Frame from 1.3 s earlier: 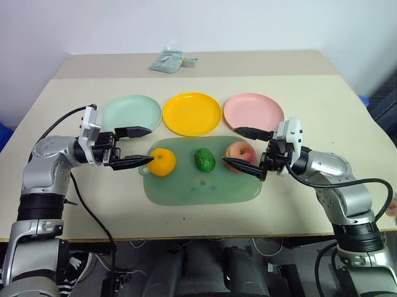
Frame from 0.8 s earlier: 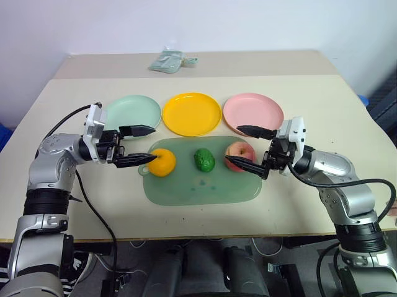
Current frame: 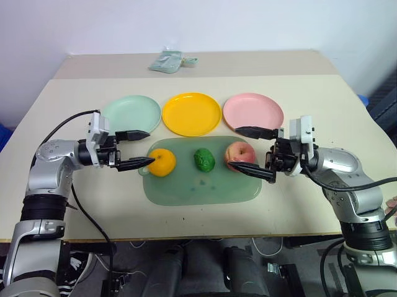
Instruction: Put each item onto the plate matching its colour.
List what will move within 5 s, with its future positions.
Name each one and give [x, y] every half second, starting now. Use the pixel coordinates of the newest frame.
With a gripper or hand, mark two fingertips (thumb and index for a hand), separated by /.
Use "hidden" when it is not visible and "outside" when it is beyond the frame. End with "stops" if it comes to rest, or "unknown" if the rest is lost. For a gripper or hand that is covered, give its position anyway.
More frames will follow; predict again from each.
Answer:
orange: [161, 162] [161, 162] [164, 161] [174, 145] [186, 126] [195, 115] stops
green lime: [205, 160] [205, 160] [205, 160] [205, 160] [205, 160] [205, 160] [205, 160] [205, 160] [210, 159] [157, 100] [130, 108]
left gripper: [150, 134]/[155, 159] [162, 146]/[167, 170] [166, 146]/[172, 170] [173, 130]/[183, 149] [183, 111]/[197, 125] [187, 101]/[206, 113] [198, 124]/[206, 146] [206, 144]/[207, 172] [209, 147]/[213, 170] [148, 94]/[166, 107] [122, 103]/[139, 110]
right gripper: [234, 129]/[227, 163] [234, 135]/[229, 169] [235, 135]/[228, 169] [244, 123]/[232, 152] [254, 109]/[237, 133] [259, 103]/[240, 125] [254, 122]/[241, 149] [249, 136]/[241, 167] [250, 131]/[241, 162] [255, 93]/[236, 121] [250, 96]/[230, 120]

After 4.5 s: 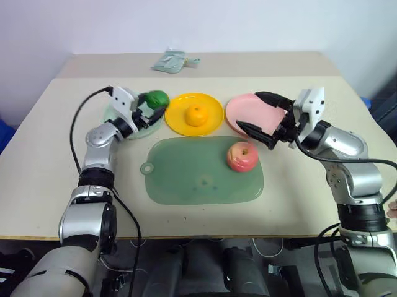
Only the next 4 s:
orange: [197, 115] [196, 115] [193, 115] [189, 116] stops
green lime: [157, 100] [130, 108] [120, 113] [115, 118] [118, 117] [119, 117] [117, 117] stops
red apple: [243, 157] [242, 157] [239, 156] [236, 156] [239, 153] [258, 105] [258, 100] [252, 108] [251, 112]
left gripper: [148, 94]/[166, 107] [122, 103]/[139, 110] [145, 110]/[156, 125] [180, 117]/[184, 142] [179, 133]/[180, 157] [187, 122]/[195, 145] [181, 119]/[190, 143] [171, 119]/[179, 144] [164, 121]/[171, 147]
right gripper: [255, 93]/[236, 121] [250, 96]/[230, 120] [244, 116]/[228, 141] [237, 140]/[226, 167] [241, 136]/[228, 158] [265, 92]/[246, 104] [261, 97]/[245, 115] [248, 117]/[238, 144] [239, 133]/[235, 170]
human hand: [395, 200]/[388, 205] [394, 199]/[387, 204] [391, 196]/[384, 201] [387, 192]/[381, 198] [390, 194]/[382, 200] [391, 195]/[384, 201] [389, 194]/[382, 199] [387, 191]/[380, 197] [390, 191]/[386, 198]

